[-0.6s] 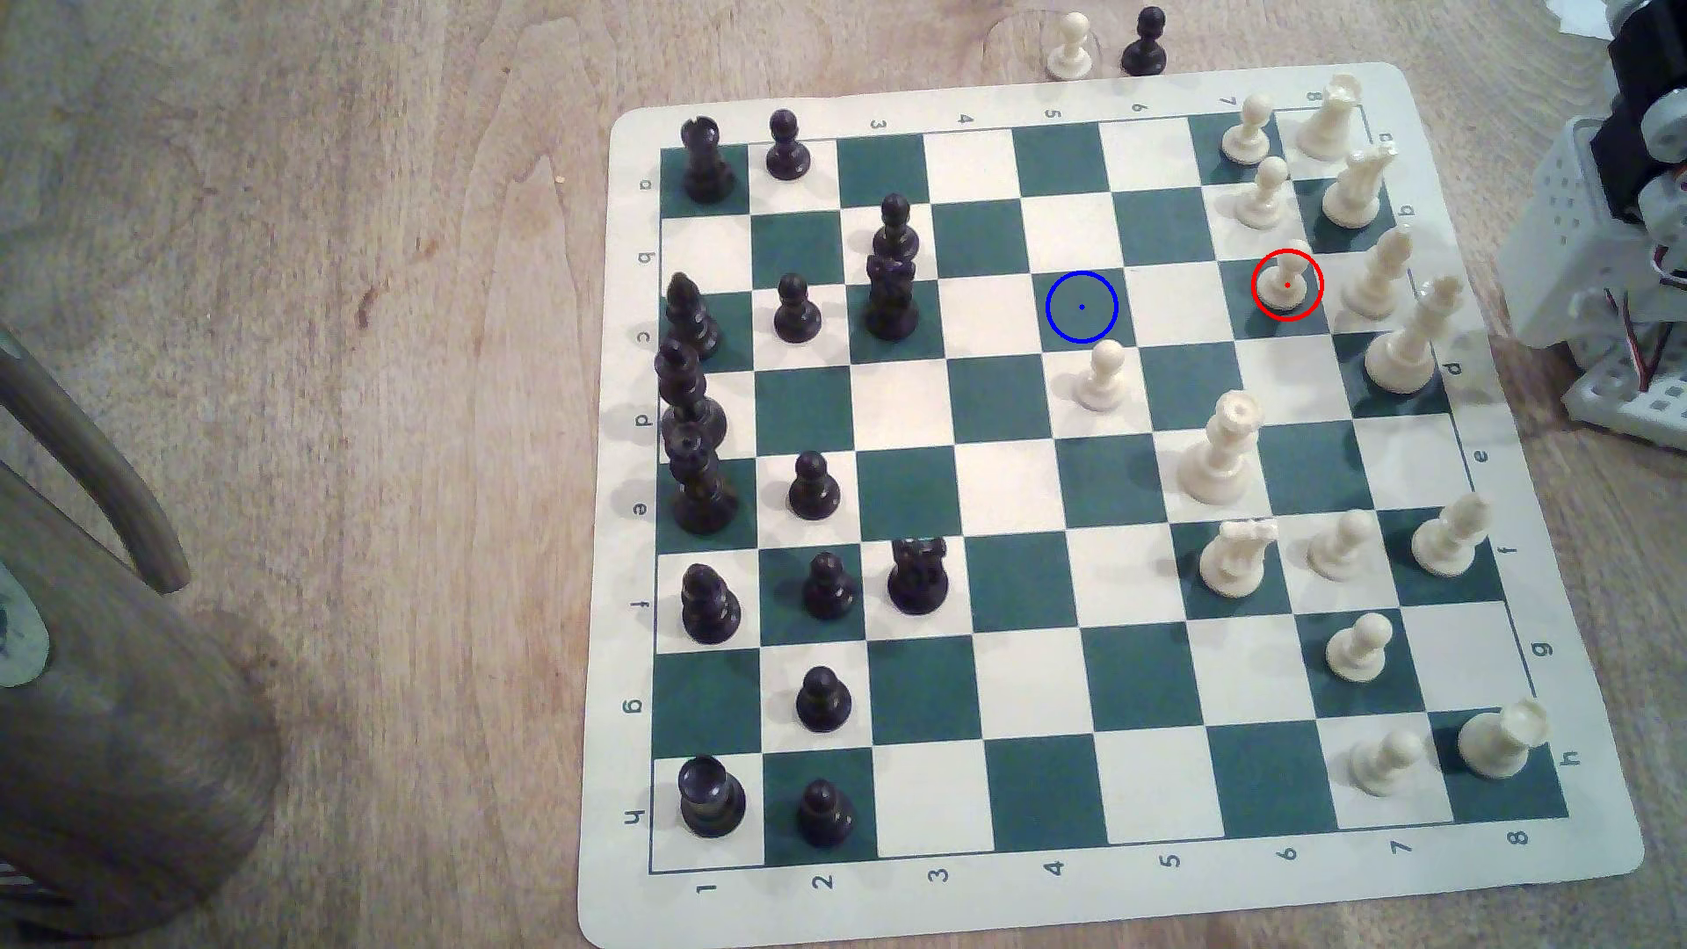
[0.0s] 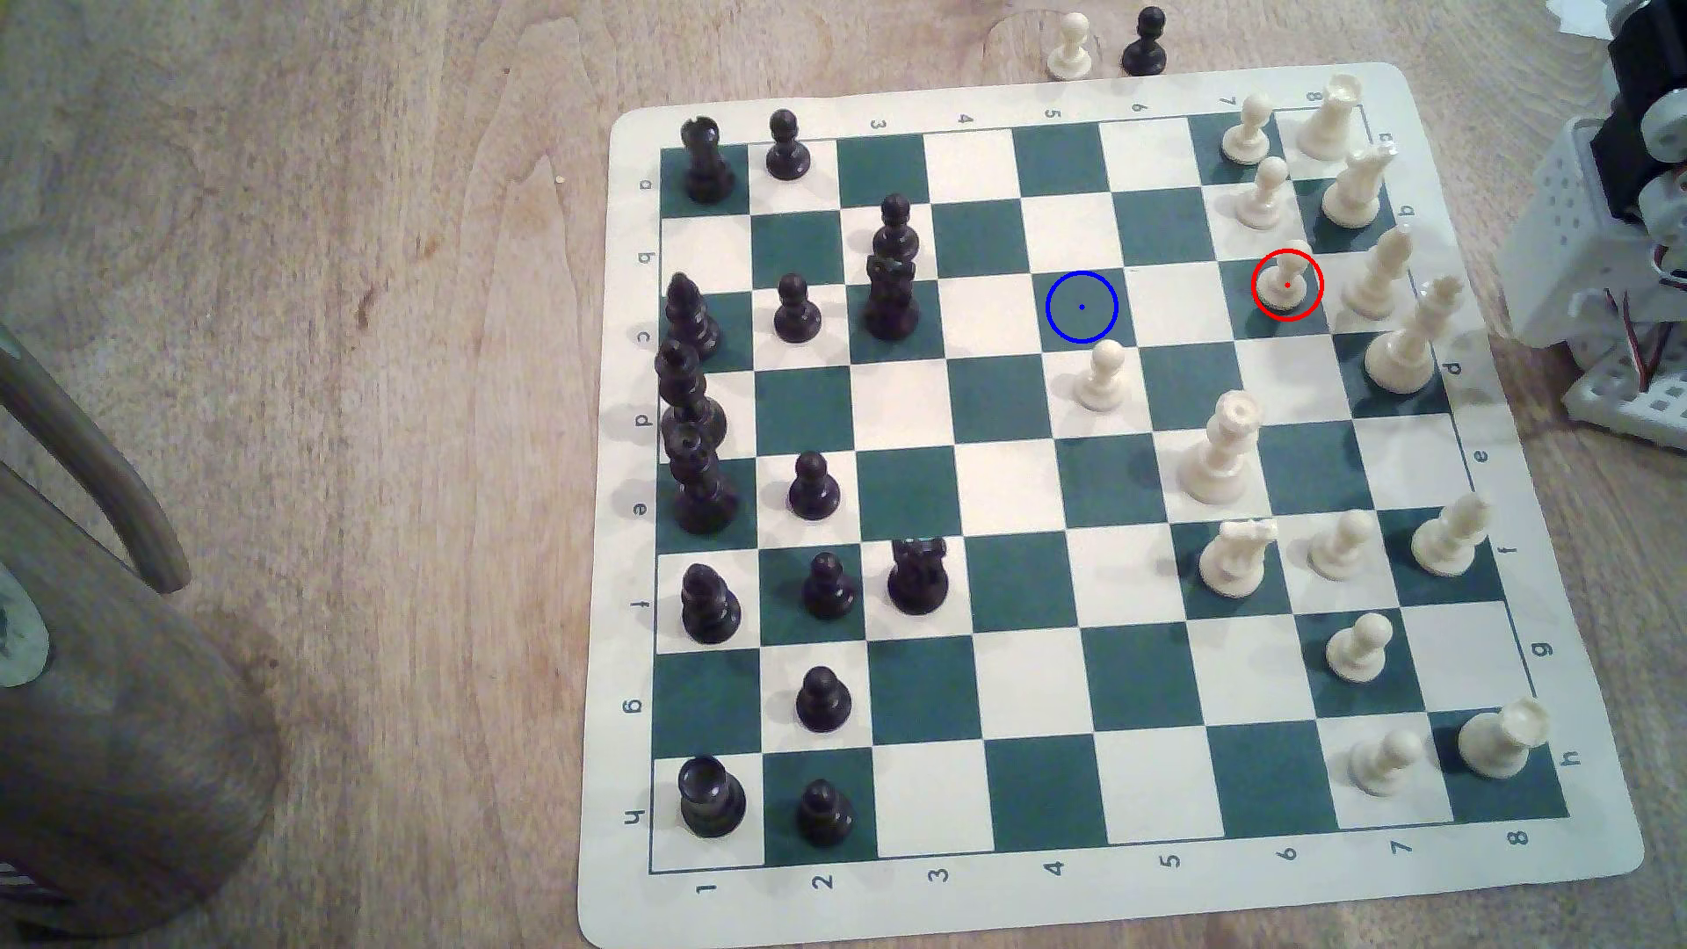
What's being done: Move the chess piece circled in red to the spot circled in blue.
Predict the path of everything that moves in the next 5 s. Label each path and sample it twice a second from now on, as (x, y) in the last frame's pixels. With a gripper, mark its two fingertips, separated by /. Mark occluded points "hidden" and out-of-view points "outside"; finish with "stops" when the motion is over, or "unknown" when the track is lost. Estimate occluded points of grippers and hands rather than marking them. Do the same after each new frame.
white pawn: (1284, 282) (1284, 282) (1284, 282) (1284, 282) (1284, 282) (1284, 282) (1284, 282) (1284, 282) (1284, 282) (1285, 277) (1260, 247)
gripper: outside outside outside (1254, 46)/(1253, 49) (1301, 175)/(1290, 211) (1310, 237)/(1300, 269) (1284, 244)/(1274, 275) (1281, 253)/(1271, 285) (1284, 258)/(1274, 290) (1274, 258)/(1266, 281) (1299, 263)/(1296, 275)

